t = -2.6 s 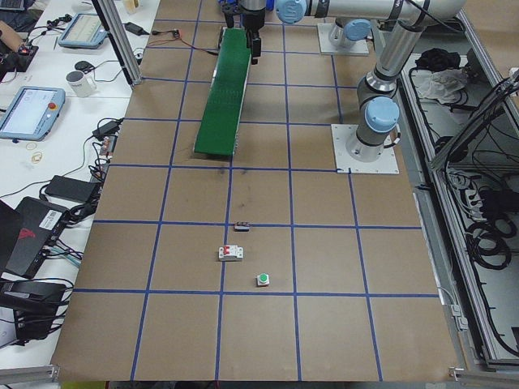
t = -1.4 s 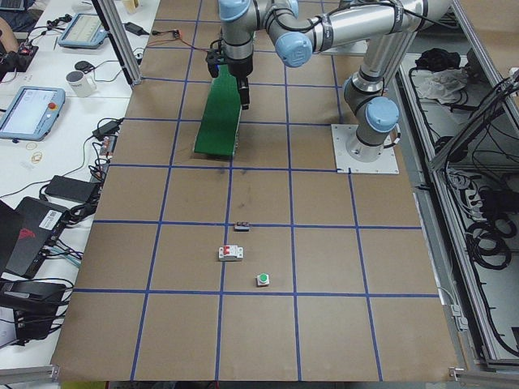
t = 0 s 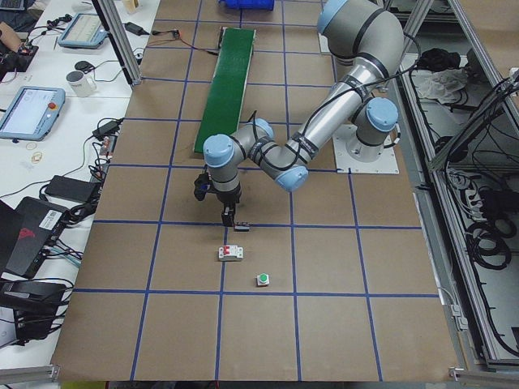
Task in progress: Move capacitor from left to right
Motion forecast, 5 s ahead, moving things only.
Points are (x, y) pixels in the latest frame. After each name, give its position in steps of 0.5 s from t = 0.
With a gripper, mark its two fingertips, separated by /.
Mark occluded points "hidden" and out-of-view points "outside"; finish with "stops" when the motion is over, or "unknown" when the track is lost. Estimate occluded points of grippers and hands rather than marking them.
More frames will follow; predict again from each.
small dark cylindrical capacitor: (242, 227) (242, 227) (242, 227) (242, 227) (242, 227) (242, 227) (241, 203) (239, 173) (229, 131) (220, 125) (212, 123)
robot's left gripper: (232, 224)/(237, 203) (232, 233)/(237, 210) (235, 234)/(239, 213) (239, 234)/(242, 214) (241, 233)/(243, 219) (241, 231)/(243, 223) (243, 224)/(244, 216) (237, 175)/(238, 167) (229, 132)/(229, 126) (216, 127)/(217, 121) (212, 127)/(214, 121)

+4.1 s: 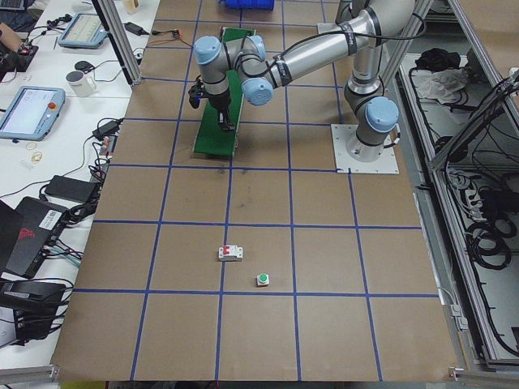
small dark cylindrical capacitor: (228, 126) (219, 125) (212, 123) (212, 123) (214, 121) (216, 117) (218, 113) (220, 107) (222, 100) (224, 93) (226, 86)
robot's left gripper: (228, 132)/(229, 125) (215, 127)/(216, 121) (212, 127)/(213, 121) (211, 127)/(212, 121) (215, 129)/(217, 123) (214, 132)/(217, 118) (222, 114)/(224, 97) (244, 75)/(244, 59) (238, 65)/(239, 49) (239, 62)/(239, 46) (242, 64)/(243, 47)
robot's right gripper: outside outside outside outside outside outside outside outside outside outside (247, 1)/outside

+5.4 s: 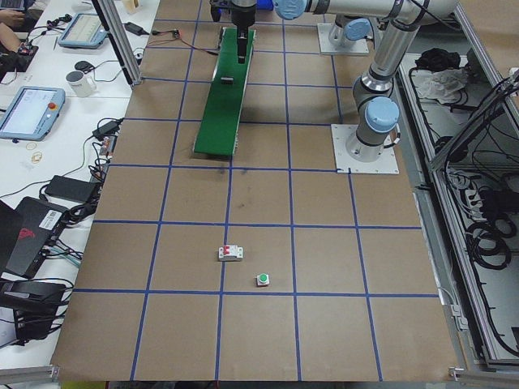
small dark cylindrical capacitor: (227, 80) (228, 74) (229, 67) (231, 61) (232, 55) (234, 49) (235, 44) (236, 39) hidden hidden hidden
robot's right gripper: (236, 20)/(238, 9) (235, 32)/(236, 21) (240, 39)/(242, 29) (240, 42)/(241, 35) (239, 40)/(240, 36) (239, 40)/(240, 36) (239, 41)/(240, 36) (239, 42)/(240, 38) (239, 39)/(239, 37) (235, 22)/(235, 19) outside

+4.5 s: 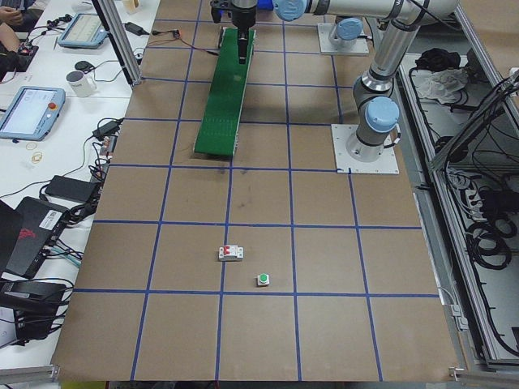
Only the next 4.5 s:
robot's right gripper: (235, 19)/(235, 16) outside outside outside outside outside outside outside outside outside

